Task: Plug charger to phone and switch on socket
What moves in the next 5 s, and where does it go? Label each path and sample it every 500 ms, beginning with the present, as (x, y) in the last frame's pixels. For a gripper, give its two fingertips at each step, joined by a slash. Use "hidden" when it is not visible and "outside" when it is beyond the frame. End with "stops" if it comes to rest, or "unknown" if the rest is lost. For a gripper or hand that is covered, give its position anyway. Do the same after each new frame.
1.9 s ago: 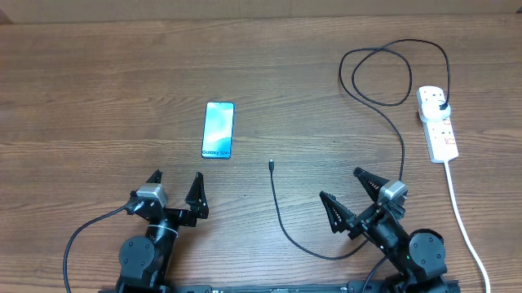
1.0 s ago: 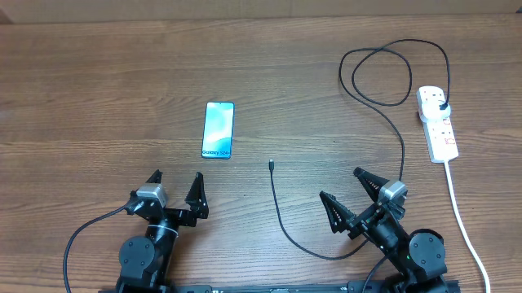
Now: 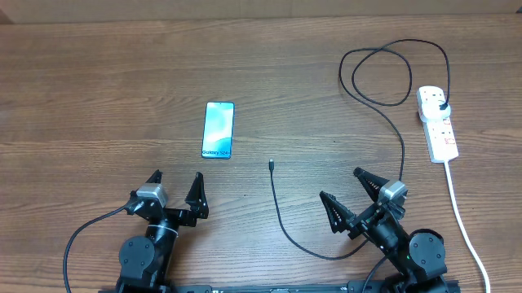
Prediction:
robot's left gripper: (160, 172)/(199, 174) (158, 172)/(198, 173) (168, 174)/(208, 181) (161, 144)/(204, 147) (177, 130)/(216, 131) (184, 121)/(222, 123) (194, 126)/(232, 130) (200, 131)/(236, 134) (197, 130)/(233, 131) (201, 136)/(236, 137) (204, 136)/(233, 137)

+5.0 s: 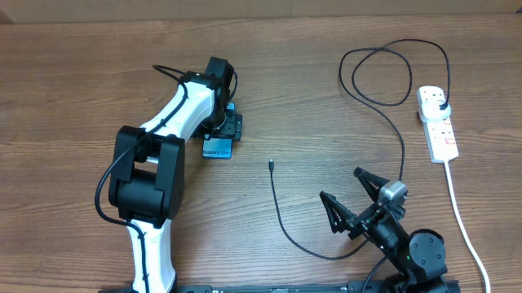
blue-screen Galaxy phone: (219, 130) (219, 130) (219, 132) (221, 126) (226, 123) (233, 122) (241, 121) (249, 120) (250, 120) (253, 121) (280, 116)
robot's left gripper: (204, 136)/(233, 137) (205, 136)/(232, 137) (205, 136)/(232, 137) (210, 137)/(237, 135) (216, 131)/(243, 125) (232, 131)/(257, 121) (239, 131)/(263, 118) (245, 129)/(269, 115) (250, 130)/(272, 114) (248, 134)/(278, 112) (219, 91)/(254, 78)
robot's right gripper: (324, 192)/(355, 170) (324, 192)/(355, 170) (324, 192)/(355, 170) (324, 192)/(355, 170) (319, 202)/(336, 183) (318, 189)/(332, 181) (274, 146)/(295, 148) (249, 130)/(270, 134) (259, 125)/(272, 130) (263, 127)/(264, 127) (287, 122)/(287, 122)

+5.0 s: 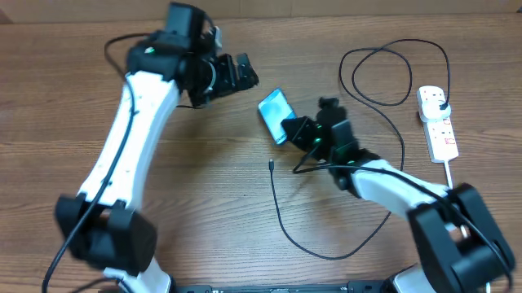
blue-screen Galaxy phone: (280, 116) (283, 106) (274, 104) (259, 106) (251, 104) (246, 102) (244, 101) (245, 116) (254, 113) (257, 116) (253, 116)
robot's left gripper: (219, 91)/(254, 78) (233, 115)/(257, 112) (248, 120)/(260, 115) (251, 108)/(257, 100) (253, 96)/(254, 91) (252, 93)/(252, 91) (252, 92)/(252, 92) (251, 110)/(251, 110) (263, 105)/(263, 105) (265, 114)/(265, 113) (265, 115)/(265, 114)
robot's right gripper: (287, 122)/(287, 122) (303, 112)/(303, 112) (283, 113)/(283, 113) (269, 119)/(269, 119) (264, 112)/(264, 112) (259, 111)/(259, 111) (255, 110)/(262, 116) (289, 129)/(309, 134) (315, 161)/(345, 170) (315, 164)/(348, 173) (313, 171)/(345, 181)

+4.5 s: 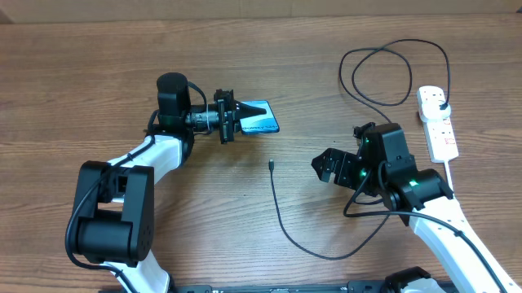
blue-screen Galaxy phone: (257, 116) (253, 116) (248, 116) (244, 116) (236, 104) (234, 100) stops
robot's left gripper: (265, 114)/(265, 113) (265, 115)/(265, 114) (265, 115)/(265, 114) (251, 112)/(251, 111) (244, 102)/(244, 101) (244, 95)/(244, 94) stops
robot's right gripper: (315, 164)/(348, 173) (313, 171)/(345, 181) (310, 172)/(342, 181) (274, 186)/(306, 179) (267, 183)/(297, 174) (268, 177)/(289, 169) (265, 175)/(284, 168) (262, 174)/(277, 167) (270, 170)/(278, 166) (274, 172)/(274, 172) (284, 176)/(284, 176)

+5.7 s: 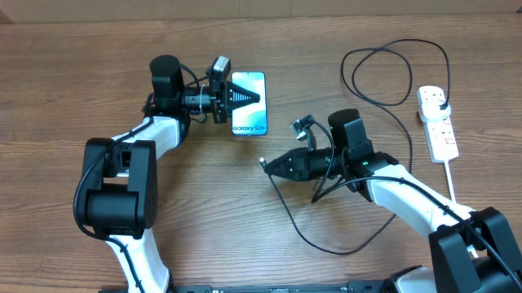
blue-screen Galaxy phone: (249, 103) (256, 106) (259, 104) (263, 104) (250, 115) (253, 119) (259, 118) stops
black charger cable plug: (264, 164) (264, 160) (271, 153) (270, 153) (272, 162) (272, 162) (272, 160) (272, 158) stops
robot's left gripper: (258, 99)/(258, 98) (266, 101)/(266, 100) (266, 99)/(266, 98) (273, 96)/(273, 95) (259, 112)/(259, 112) (260, 113)/(260, 113) (269, 112)/(269, 112) stops
robot's right gripper: (268, 169)/(268, 169) (268, 165)/(268, 165) (274, 158)/(274, 158) (274, 156)/(274, 156) (275, 164)/(275, 164) (276, 168)/(276, 168) (276, 165)/(276, 165) (276, 163)/(276, 163) (276, 160)/(276, 160) stops

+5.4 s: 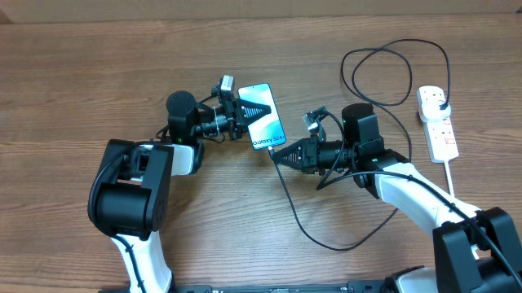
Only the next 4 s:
blue-screen Galaxy phone: (262, 116) (260, 115) (259, 116) (249, 109) stops
robot's left gripper: (270, 111)/(270, 110) (269, 108)/(269, 108) (270, 112)/(270, 111) (256, 103)/(256, 102) (261, 104)/(261, 104) stops

